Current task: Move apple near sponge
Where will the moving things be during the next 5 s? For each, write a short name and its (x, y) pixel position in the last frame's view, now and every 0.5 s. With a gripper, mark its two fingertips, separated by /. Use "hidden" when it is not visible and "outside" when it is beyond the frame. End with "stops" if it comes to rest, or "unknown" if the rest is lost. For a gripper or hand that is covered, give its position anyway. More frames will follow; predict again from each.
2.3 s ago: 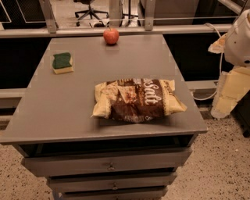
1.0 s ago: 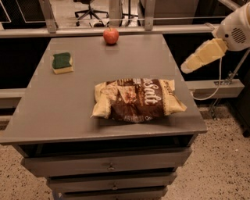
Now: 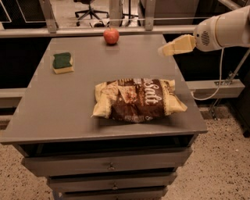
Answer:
robot gripper: (160, 52)/(187, 36) (158, 48)/(182, 34) (151, 46)/(171, 34) (138, 47)/(156, 37) (127, 48)/(144, 40) (124, 50)/(140, 42) (117, 48)/(134, 40) (110, 44)/(127, 37) (104, 44)/(122, 36) (104, 46)/(122, 37) (104, 48)/(122, 37)

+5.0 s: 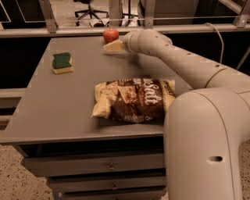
red apple: (111, 36) (111, 36) (111, 36) (110, 36) (107, 36) (107, 34) (107, 33) (102, 37) (98, 41) (91, 45) (79, 48)
robot gripper: (104, 48)/(122, 37) (102, 45)/(119, 35) (98, 44)/(116, 33) (95, 43)/(113, 33) (96, 40)/(111, 33) (99, 37)/(110, 31) (98, 36)/(111, 29) (94, 41)/(106, 33) (90, 45)/(101, 36) (83, 49)/(93, 39) (71, 54)/(81, 43)

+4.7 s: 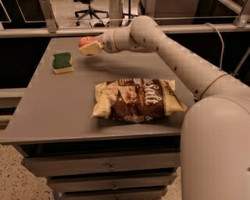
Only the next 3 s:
red apple: (88, 46) (79, 50) (79, 54) (79, 56) stops
robot gripper: (80, 50)/(90, 41) (71, 55)/(81, 44) (70, 59)/(80, 48) (70, 61)/(81, 49) (68, 65)/(82, 48) (72, 70)/(94, 48) (86, 73)/(108, 50)

